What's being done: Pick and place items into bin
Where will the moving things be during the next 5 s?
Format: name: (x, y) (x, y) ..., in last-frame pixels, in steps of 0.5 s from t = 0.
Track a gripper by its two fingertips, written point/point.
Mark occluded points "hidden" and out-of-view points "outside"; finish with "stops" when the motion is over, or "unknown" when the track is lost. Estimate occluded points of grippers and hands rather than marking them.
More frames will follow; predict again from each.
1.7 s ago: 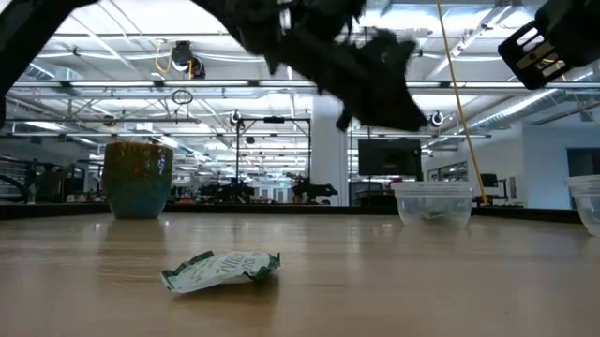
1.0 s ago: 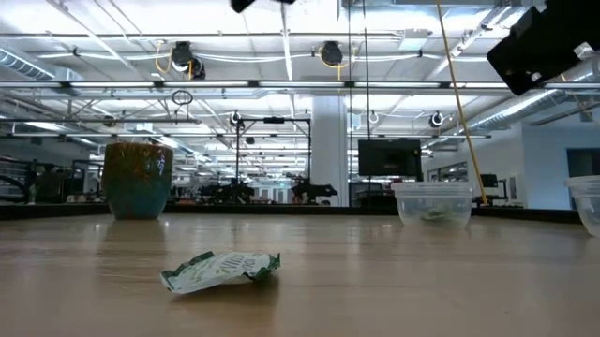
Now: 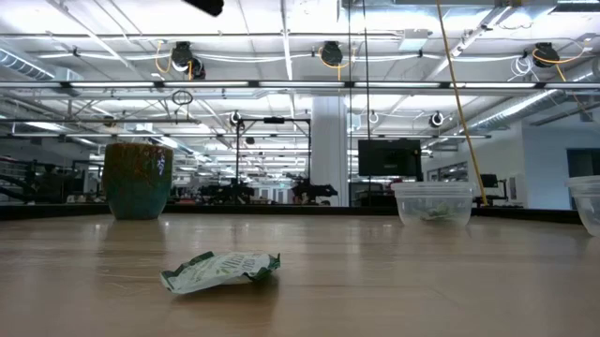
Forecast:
robot's left gripper: (219, 13)/(220, 7) (215, 24)/(215, 18) (215, 24)/(216, 19) (215, 24)/(216, 19) (218, 24)/(219, 20) (226, 35)/(229, 31) (229, 33)/(232, 29) (229, 33)/(232, 29) (229, 33)/(232, 29) (122, 38)/(111, 20) outside
robot's right gripper: outside outside outside outside outside outside outside outside outside (574, 80)/(556, 92) (504, 4)/(486, 22)

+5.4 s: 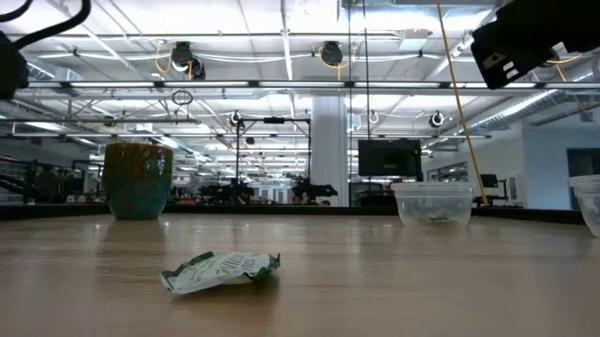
pale crumpled packet: hidden hidden hidden (112, 195) (352, 61) (396, 125) (424, 169) (428, 186) (432, 202) (435, 212) hidden
robot's left gripper: outside outside outside (109, 178)/(109, 178) (341, 62)/(341, 62) (400, 152)/(402, 152) (415, 153)/(418, 153) (405, 95)/(411, 91) outside outside outside
robot's right gripper: (489, 20)/(470, 38) (492, 7)/(463, 32) (493, 9)/(464, 32) (442, 44)/(428, 61) (551, 105)/(519, 125) (523, 154)/(501, 162) (517, 170)/(499, 174) (506, 146)/(488, 153) (419, 29)/(390, 53) (264, 149)/(229, 145) (232, 303)/(212, 261)

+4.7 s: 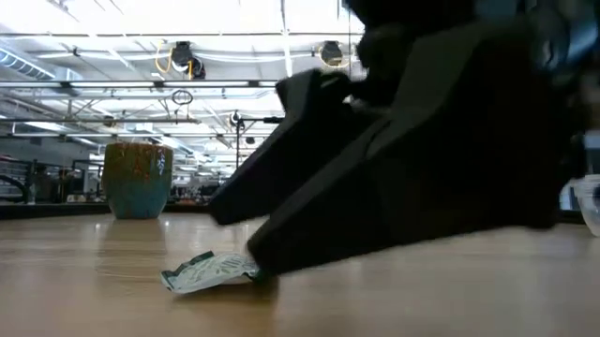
green and white printed wrapper: (220, 271) (228, 272) (234, 254) (445, 138) (563, 120) hidden hidden hidden hidden hidden hidden
robot's right gripper: (225, 243)/(200, 212) (230, 291)/(217, 261) (233, 259)/(232, 259) (423, 113)/(423, 113) outside outside outside (580, 13)/(558, 29) outside outside outside

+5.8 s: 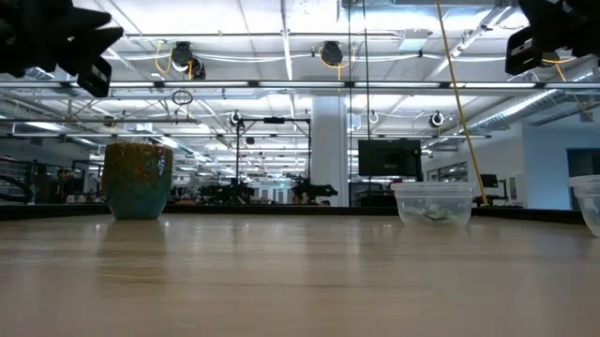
robot's left gripper: (120, 29)/(108, 16) (143, 66)/(137, 56) (144, 80)/(138, 72) (145, 85)/(139, 77) (145, 81)/(139, 73) stops
robot's right gripper: outside (484, 50)/(474, 59) (475, 79)/(468, 85) (479, 117)/(471, 121) stops

